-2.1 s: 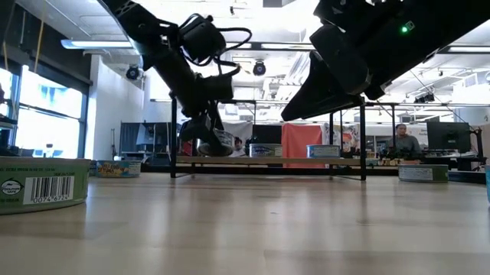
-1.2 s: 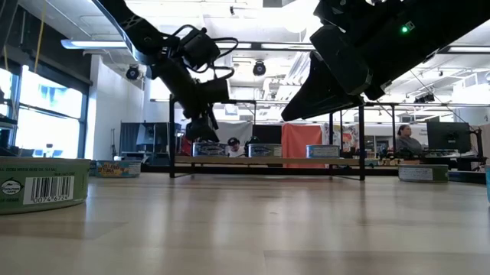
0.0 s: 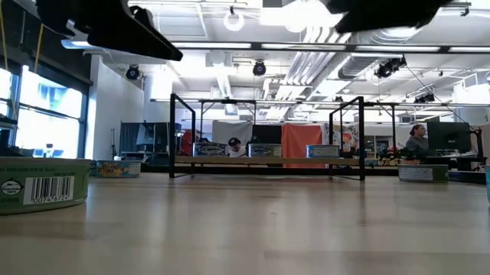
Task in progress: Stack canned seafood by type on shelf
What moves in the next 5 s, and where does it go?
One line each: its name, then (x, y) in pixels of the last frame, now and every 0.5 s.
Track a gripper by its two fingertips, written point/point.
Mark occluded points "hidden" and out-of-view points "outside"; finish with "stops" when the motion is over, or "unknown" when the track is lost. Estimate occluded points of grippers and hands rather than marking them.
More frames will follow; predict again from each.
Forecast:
green tuna can: (423, 173) (423, 173) (407, 174) (379, 175) (352, 177) (336, 177) (328, 177) (304, 178) (285, 178) (290, 177) (295, 177)
robot's left gripper: (182, 56)/(174, 56) (183, 51)/(176, 49) (186, 46)/(180, 42) (187, 46)/(182, 41) (181, 40)/(174, 33) (192, 55)/(169, 41) (297, 136)/(296, 135) (240, 124)/(240, 129) (265, 163)/(262, 167) (209, 130)/(209, 136) (290, 118)/(291, 121)
robot's right gripper: (330, 11)/(336, 27) (426, 109)/(438, 105) (442, 153)/(445, 151) (418, 167)/(418, 167) (346, 159)/(346, 159) (322, 132)/(322, 132) (356, 161)/(356, 161) (326, 115)/(326, 115) (320, 178)/(320, 178) (336, 178)/(336, 178) (354, 192)/(354, 192)

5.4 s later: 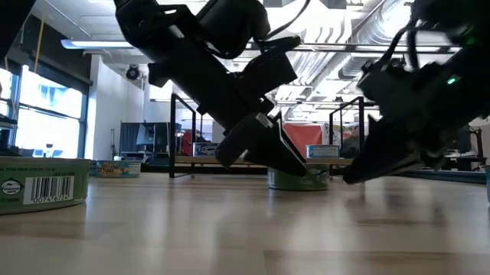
green tuna can: (299, 176) (286, 178) (274, 179) (271, 179) (271, 178) (273, 174) (276, 167) (278, 161) (279, 134) (276, 112) (267, 142)
robot's left gripper: (299, 169)/(299, 177) (279, 150)/(278, 150) (273, 120)/(273, 120) (273, 132)/(273, 132) (288, 171)/(285, 180) (275, 167)/(275, 168) (280, 127)/(280, 127) (281, 124)/(281, 124) (238, 103)/(237, 104) (175, 126)/(175, 127) (153, 141)/(153, 142)
robot's right gripper: (347, 179)/(347, 179) (344, 118)/(344, 119) (322, 128)/(307, 113) (309, 150)/(301, 126) (337, 124)/(335, 126) (326, 163)/(313, 134) (302, 159)/(291, 122) (294, 164)/(287, 142) (297, 139)/(296, 130) (264, 109)/(267, 103) (266, 144)/(267, 137)

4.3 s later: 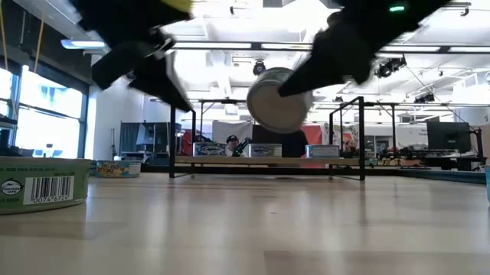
green tuna can: (279, 100) (271, 130) (268, 147) stops
turquoise yellowfin tuna can: (75, 169) (75, 169) (75, 169) (75, 169) (75, 169) (75, 169) (71, 170) (87, 173) (91, 173) stops
robot's left gripper: (189, 108)/(189, 109) (157, 141)/(157, 142) (151, 139)/(151, 140) (145, 137)/(145, 138) (163, 106)/(162, 106) (99, 84)/(99, 84) outside (67, 136)/(67, 136) (75, 113)/(75, 113) (147, 61)/(147, 61) (153, 60)/(153, 60)
robot's right gripper: (280, 92)/(284, 87) (265, 134)/(266, 127) (261, 147)/(264, 135) (244, 134)/(254, 128) (243, 84)/(247, 96) (226, 71)/(237, 83) (225, 103)/(236, 109) (222, 99)/(233, 106) (240, 100)/(249, 106) outside outside

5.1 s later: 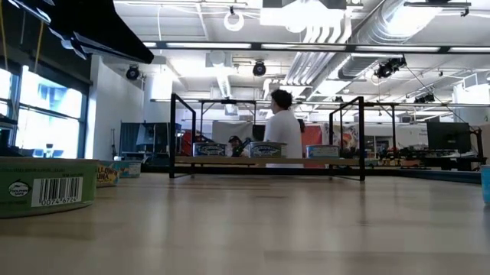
green tuna can: (35, 187) (35, 187) (35, 187) (35, 187) (35, 187) (35, 187) (36, 187) (42, 188) (44, 189) (50, 188) (49, 188)
turquoise yellowfin tuna can: (487, 186) hidden hidden hidden hidden hidden (266, 170) (257, 172) (262, 178) (267, 180) (273, 180)
robot's left gripper: (154, 59)/(154, 59) (155, 56)/(155, 56) (156, 53)/(156, 53) (159, 60)/(159, 60) (191, 84)/(191, 84) (229, 85)/(229, 86) (236, 124)/(226, 145) (239, 124)/(226, 152) (234, 138)/(220, 164) (243, 165)/(232, 176) (264, 147)/(258, 152)
robot's right gripper: outside (453, 79)/(431, 92) outside outside (480, 176)/(479, 175) (357, 174)/(357, 174) (259, 145)/(259, 145) (237, 119)/(237, 119) (238, 78)/(238, 78) outside outside

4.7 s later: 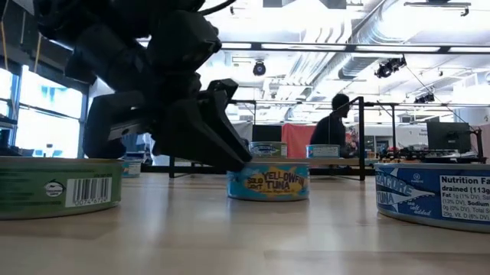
green tuna can: (54, 188) (45, 188) (36, 187) stops
turquoise yellowfin tuna can: (269, 180) (277, 180) (286, 180) (286, 180) (285, 179) (288, 178) (278, 161) (285, 152) (297, 142) (309, 131) (321, 133)
robot's left gripper: (249, 163)/(243, 169) (274, 135)/(265, 143) (275, 176)/(274, 178) (272, 87)/(272, 87) (277, 167)/(269, 173) (277, 170)/(276, 170) (280, 138)/(280, 138) (288, 121)/(288, 121) (217, 125)/(217, 125) stops
robot's right gripper: outside outside (388, 57)/(366, 64) (325, 90)/(307, 86) (320, 131)/(308, 120) (300, 137)/(298, 122) (329, 146)/(304, 119) (289, 161)/(282, 135) (305, 130)/(308, 124) (308, 134)/(311, 128) (321, 137)/(322, 130)

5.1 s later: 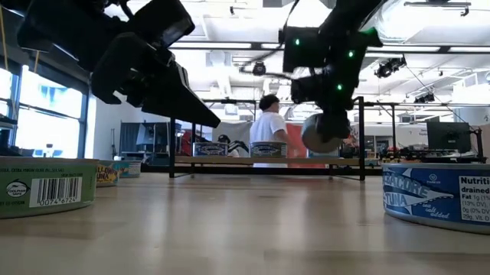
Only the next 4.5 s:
turquoise yellowfin tuna can: (322, 134) (325, 139) (328, 144) (329, 147) (328, 149) stops
blue albacore tuna can: (458, 197) (458, 197) (458, 197) (458, 197) (458, 197) (458, 197) (458, 197) (458, 197) (289, 181) (248, 176)
robot's left gripper: (220, 123)/(220, 123) (222, 119)/(222, 119) (221, 120)/(221, 120) (221, 120)/(221, 120) (221, 120)/(221, 120) (221, 119)/(221, 119) (218, 117)/(218, 117) (223, 107)/(223, 107) (233, 83)/(233, 83) (214, 158)/(214, 158)
robot's right gripper: (325, 139)/(326, 132) (330, 146)/(331, 133) (332, 151)/(334, 138) (330, 153)/(333, 140) (325, 148)/(331, 136) (312, 129)/(320, 118) (330, 75)/(334, 77) outside (341, 146)/(350, 139) (311, 195)/(325, 188)

